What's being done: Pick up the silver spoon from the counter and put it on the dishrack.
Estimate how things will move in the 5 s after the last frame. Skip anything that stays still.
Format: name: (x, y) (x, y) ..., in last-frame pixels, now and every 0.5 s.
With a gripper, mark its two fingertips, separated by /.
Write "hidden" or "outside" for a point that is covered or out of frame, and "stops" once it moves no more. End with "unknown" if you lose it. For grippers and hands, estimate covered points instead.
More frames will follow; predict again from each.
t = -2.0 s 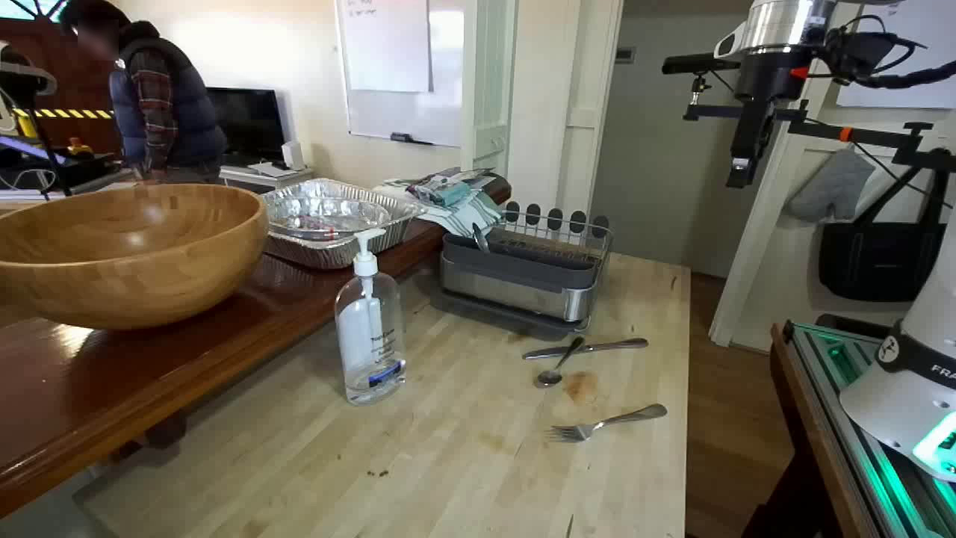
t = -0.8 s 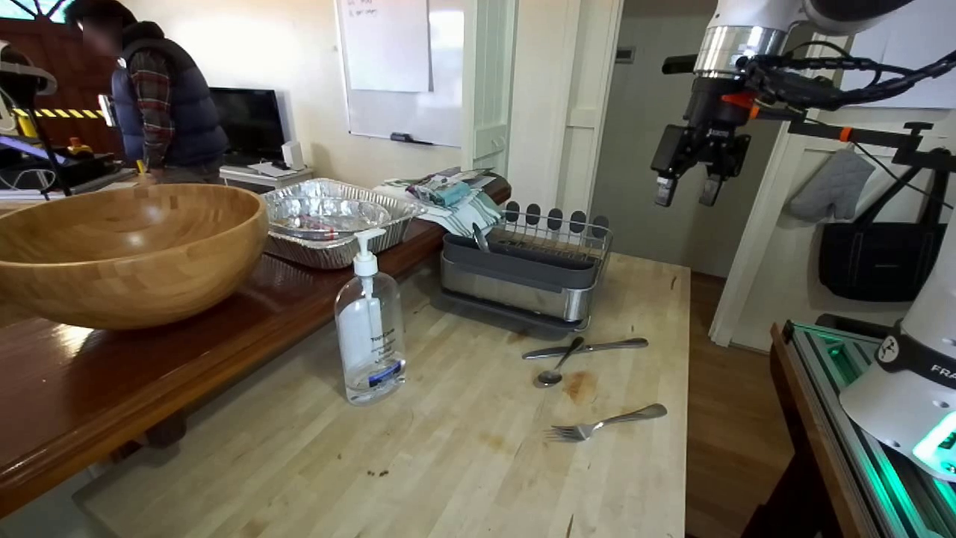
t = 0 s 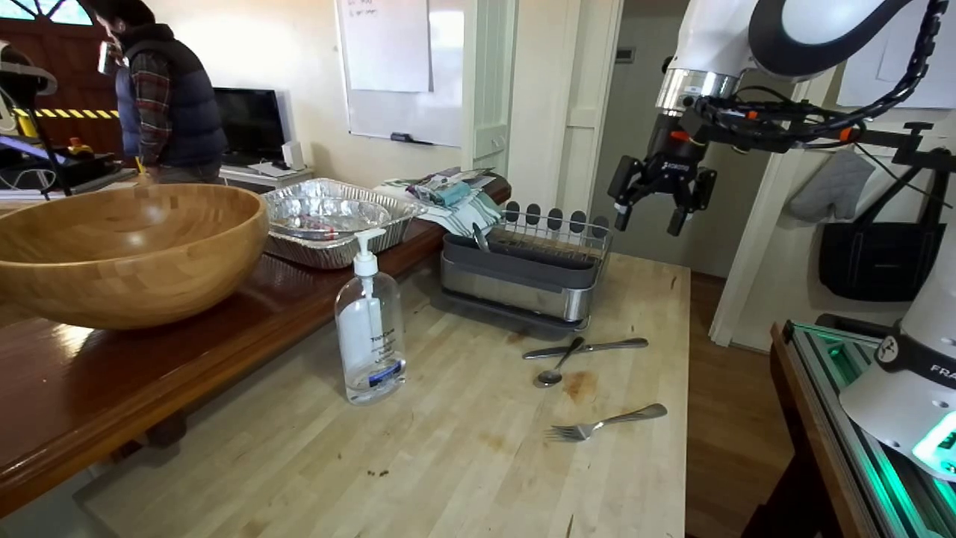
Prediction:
silver spoon: (559, 365) (559, 365) (559, 365) (559, 365) (559, 365) (559, 365) (559, 365) (561, 366) (557, 366) (548, 357) (541, 335)
gripper: (669, 234)/(621, 230) (666, 261)/(613, 256) (636, 291)/(585, 281) (617, 318)/(568, 306) (601, 342)/(552, 330) (588, 357)/(543, 348) (576, 367)/(547, 361) (562, 366)/(557, 365) (557, 365)/(552, 364) (545, 356)/(540, 355) (540, 336)/(534, 334)

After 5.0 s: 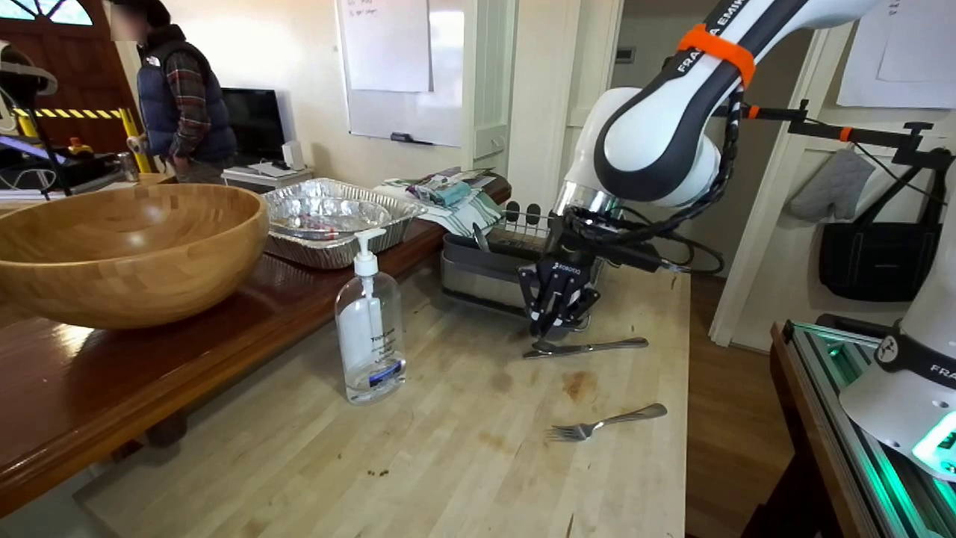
silver spoon: (541, 335) (541, 302) (548, 271) (548, 248) (547, 231) (544, 221) (538, 214) (528, 216) (521, 226) (519, 233) (518, 241)
gripper: (540, 336)/(534, 334) (539, 307)/(533, 305) (545, 279)/(540, 276) (547, 259)/(541, 256) (547, 242)/(541, 239) (546, 232)/(541, 229) (540, 228)/(535, 224) (529, 231)/(525, 227) (522, 240)/(518, 237) (520, 249)/(516, 246) (520, 257)/(516, 254)

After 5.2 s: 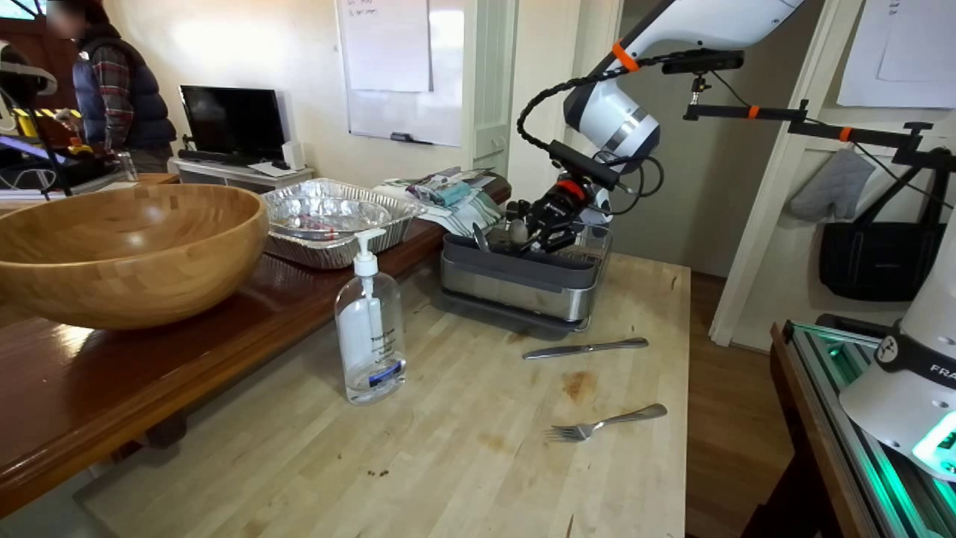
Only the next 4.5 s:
silver spoon: (517, 244) (510, 246) (503, 249) stops
gripper: (521, 257)/(516, 254) (523, 257)/(513, 251) (535, 260)/(504, 240) (541, 257)/(504, 233) (566, 250)/(520, 231) (595, 238)/(544, 227) (604, 227)/(556, 224) (611, 220)/(571, 225) (615, 220)/(585, 229) (620, 216)/(595, 229)

